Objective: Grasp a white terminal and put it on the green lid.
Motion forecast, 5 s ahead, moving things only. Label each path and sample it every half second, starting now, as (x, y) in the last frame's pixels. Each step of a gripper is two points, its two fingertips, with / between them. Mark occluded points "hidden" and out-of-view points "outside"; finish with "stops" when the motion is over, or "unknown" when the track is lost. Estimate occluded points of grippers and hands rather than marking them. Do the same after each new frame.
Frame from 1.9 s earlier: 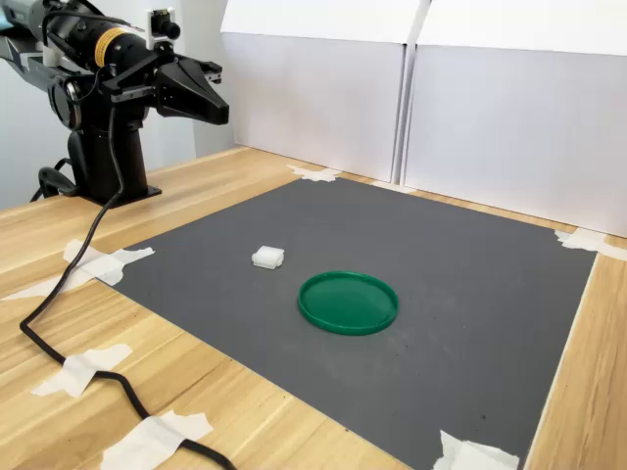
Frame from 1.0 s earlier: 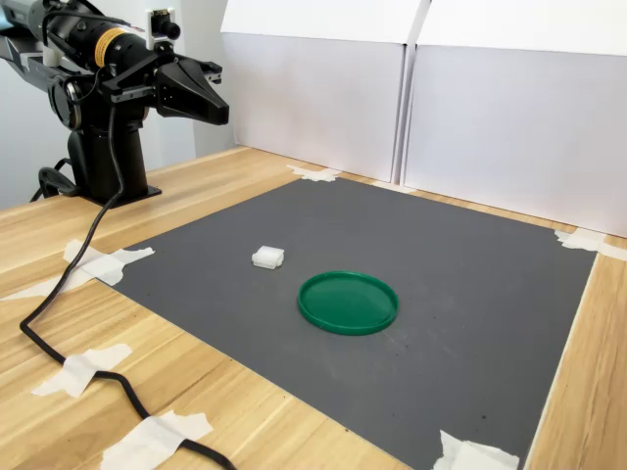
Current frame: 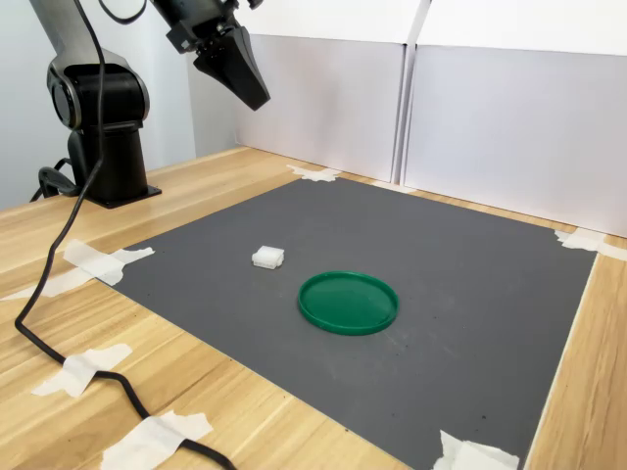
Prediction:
gripper: (261, 108)/(261, 108) (259, 121)/(259, 121) (244, 137)/(238, 152) (241, 144)/(225, 167) (247, 182)/(228, 205) (263, 194)/(263, 217) (263, 214)/(262, 240) (262, 214)/(256, 240) (258, 214)/(249, 239) (264, 215)/(257, 244) (260, 233)/(250, 262)

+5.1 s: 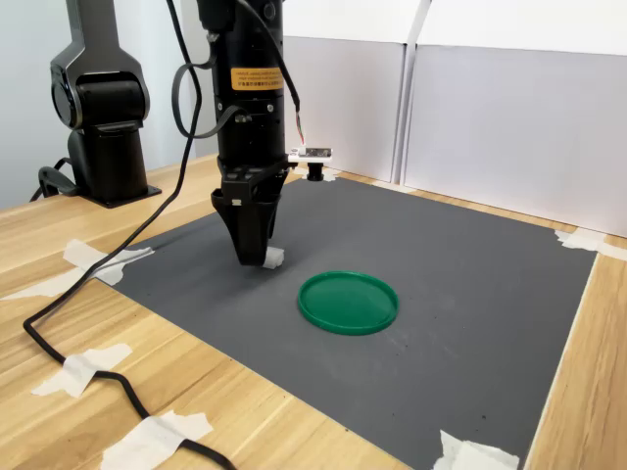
white terminal: (268, 258) (268, 258) (268, 258) (268, 258) (268, 258) (268, 258) (275, 245) (298, 219) (341, 231) (344, 284) (341, 287)
gripper: (262, 234)/(252, 264) (263, 237)/(252, 267) (268, 229)/(263, 257) (265, 236)/(262, 266) (261, 238)/(263, 270) (260, 242)/(261, 274) (263, 250)/(263, 265) (287, 204)/(288, 216) (322, 235)/(323, 249) (332, 273)/(333, 291) (328, 246)/(333, 285)

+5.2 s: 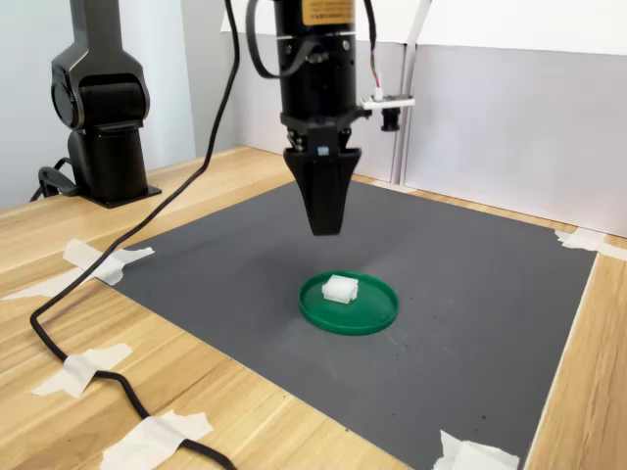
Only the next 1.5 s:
gripper: (321, 205)/(324, 232) (277, 123)/(274, 123) (224, 120)/(224, 120) (217, 128)/(217, 128)

